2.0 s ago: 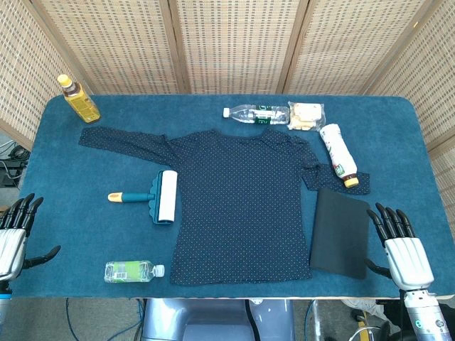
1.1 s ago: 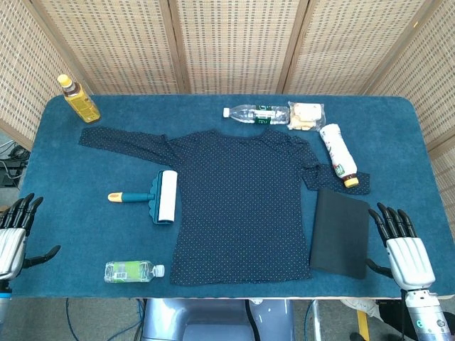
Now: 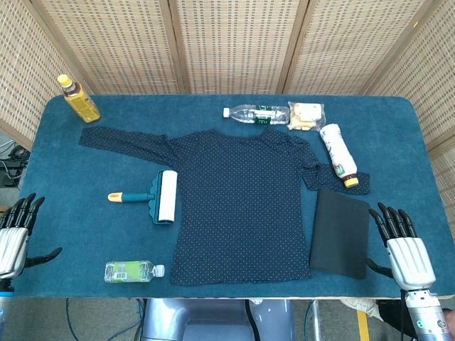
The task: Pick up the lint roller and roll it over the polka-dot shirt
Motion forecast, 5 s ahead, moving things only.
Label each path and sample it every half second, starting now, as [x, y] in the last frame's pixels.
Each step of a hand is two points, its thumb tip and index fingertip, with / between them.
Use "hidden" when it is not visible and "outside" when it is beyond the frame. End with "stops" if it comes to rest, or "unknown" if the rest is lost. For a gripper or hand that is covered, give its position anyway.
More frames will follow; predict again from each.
teal lint roller with white roll: [152, 197] [152, 197] [152, 197] [152, 197] [152, 197] [152, 197] [152, 197] [153, 195] [155, 185] [171, 183] [190, 189]
left robot hand: [62, 249]/[44, 198] [76, 236]/[66, 185] [101, 206]/[100, 192] [112, 204]/[111, 186] [119, 205]/[121, 186] [129, 208]/[131, 190] [134, 206]/[136, 192] [135, 203]/[137, 191] [136, 194]/[138, 182] [149, 189]/[152, 178] [170, 195]/[176, 182]
right robot hand: [366, 260]/[370, 210] [369, 258]/[374, 207] [371, 256]/[377, 206] [374, 254]/[381, 204] [376, 254]/[384, 204] [376, 254]/[383, 204] [378, 254]/[387, 203] [380, 253]/[390, 202] [382, 252]/[393, 202] [385, 251]/[397, 202] [387, 250]/[401, 200]

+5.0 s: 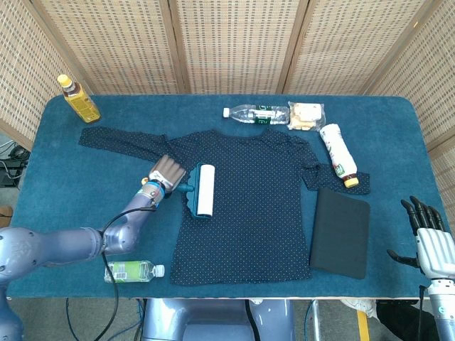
teal lint roller with white roll: [190, 189] [191, 197] [212, 202] [213, 204] [190, 199] [196, 201] [228, 207] [233, 209] [198, 193] [167, 184] [149, 186]
left robot hand: [170, 195]/[176, 182] [158, 179]/[171, 175] [182, 184]/[192, 180] [183, 186]/[193, 182] [156, 183]/[168, 177] [162, 184]/[175, 178] [200, 187]/[211, 183] [206, 193]/[216, 187] [174, 195]/[181, 181] [144, 194]/[148, 179] [125, 198]/[136, 170]
right robot hand: [387, 250]/[401, 200] [385, 251]/[399, 200] [387, 250]/[402, 200] [387, 251]/[402, 200] [384, 252]/[398, 202] [384, 251]/[399, 201] [389, 250]/[405, 200] [390, 250]/[405, 200] [386, 251]/[399, 201] [379, 254]/[390, 203] [375, 256]/[385, 205]

